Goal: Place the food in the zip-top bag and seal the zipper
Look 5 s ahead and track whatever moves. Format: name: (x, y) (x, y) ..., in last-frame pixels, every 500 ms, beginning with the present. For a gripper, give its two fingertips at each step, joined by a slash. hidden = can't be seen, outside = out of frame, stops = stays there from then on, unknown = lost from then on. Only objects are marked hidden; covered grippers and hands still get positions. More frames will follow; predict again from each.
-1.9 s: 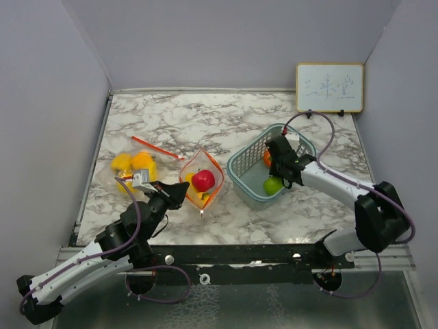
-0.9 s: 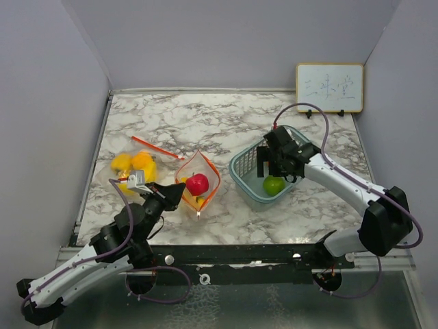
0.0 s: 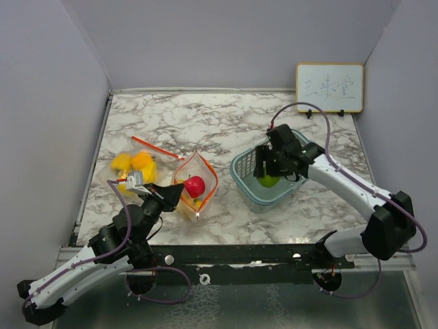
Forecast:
green apple: (268, 176) (213, 178) (207, 187) (201, 194) stops
orange persimmon: hidden hidden hidden hidden hidden (283, 162) (284, 161) (284, 160) hidden (287, 158) (256, 143)
round yellow-orange fruit: (185, 193) (186, 197) (188, 203) (188, 209) stops
robot's right gripper: (257, 174)/(274, 173) (200, 182)/(208, 171) (185, 178)/(202, 168) (225, 158)/(249, 156) (274, 162)/(299, 169) (273, 167)/(296, 172) (284, 160)/(289, 161) (274, 156)/(298, 161) (277, 158)/(299, 165) (279, 158)/(298, 164) (265, 143)/(284, 145)

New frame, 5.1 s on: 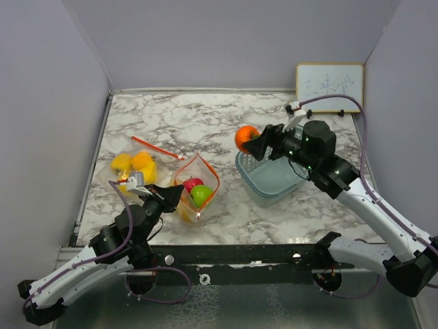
clear zip-top bag with orange zipper: (196, 188) (195, 188) (189, 195) (192, 193) (192, 191) (199, 185) (207, 180) (208, 176) (208, 173) (210, 176) (208, 188)
green apple: (201, 195) (201, 197) (197, 200) (200, 199) (201, 197) (202, 193) (203, 190) (202, 187) (202, 182) (201, 186) (199, 196)
orange persimmon: (248, 139) (205, 177) (198, 185) (200, 180) (199, 177) (203, 172) (207, 167) (208, 164) (207, 159) (207, 163) (209, 174)
red apple: (193, 187) (192, 188) hidden (193, 188) (192, 187) (206, 184) (219, 180) (224, 178) (224, 173) (225, 177) (223, 192)
round yellow-orange fruit: (188, 210) (188, 211) (178, 218) (182, 218) (184, 219) (195, 214) (206, 210) (209, 207) (209, 202) (207, 207) (198, 218)
yellow lemon: (189, 202) (187, 203) (174, 206) (176, 207) (176, 206) (194, 201) (212, 196) (219, 192) (220, 188) (219, 193) (214, 206)
robot's left gripper: (182, 185)/(182, 185) (183, 184)/(183, 184) (184, 185)/(184, 185) (184, 182)/(184, 182) (182, 179)/(182, 179) (183, 182)/(184, 182) (173, 182)/(186, 183) (184, 188)/(201, 195) (179, 184)/(193, 188) (194, 180)/(196, 181) (181, 178)/(181, 178)
robot's right gripper: (244, 144)/(260, 139) (201, 188)/(211, 177) (191, 188)/(207, 176) (208, 182)/(227, 172) (209, 187)/(227, 179) (217, 177)/(218, 176) (219, 167)/(220, 167) (213, 161)/(214, 161) (217, 156)/(218, 156) (216, 159)/(217, 159) (221, 168)/(230, 165)

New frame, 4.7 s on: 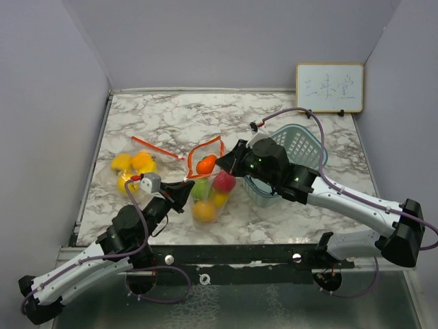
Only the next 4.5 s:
clear zip-top bag with orange zipper: (209, 180) (207, 195) (205, 210) (204, 217) (204, 217) (198, 218) (183, 214) (173, 204) (174, 196) (185, 184)
green apple: (201, 189) (198, 200) (196, 211) (194, 217) (194, 217) (189, 215) (173, 209) (163, 200) (166, 194) (178, 184)
orange persimmon: (207, 165) (211, 180) (215, 195) (216, 202) (216, 202) (214, 204) (204, 203) (196, 194) (194, 184) (201, 179)
red apple: (224, 182) (221, 200) (218, 218) (216, 227) (216, 226) (210, 227) (196, 224) (187, 215) (189, 204) (193, 197)
round yellow-orange fruit: (204, 212) (194, 222) (184, 232) (179, 237) (179, 236) (171, 234) (154, 226) (145, 216) (149, 214) (163, 198)
yellow lemon: (218, 197) (211, 212) (204, 227) (200, 234) (200, 234) (193, 232) (177, 226) (167, 216) (170, 211) (175, 201)
robot's left gripper: (192, 180)/(192, 180) (184, 182)/(184, 182) (194, 198)/(194, 198) (194, 202)/(194, 202) (195, 202)/(195, 202) (193, 203)/(193, 203) (159, 192)/(159, 192) (149, 184)/(149, 184) (158, 177)/(158, 177) (153, 162)/(177, 163)
robot's right gripper: (217, 161)/(218, 161) (222, 171)/(229, 162) (196, 187)/(194, 171) (194, 198)/(190, 185) (188, 201)/(186, 194) (189, 199)/(188, 197) (208, 191)/(208, 189) (217, 184)/(218, 182) (222, 179)/(234, 165) (228, 163)/(252, 152)

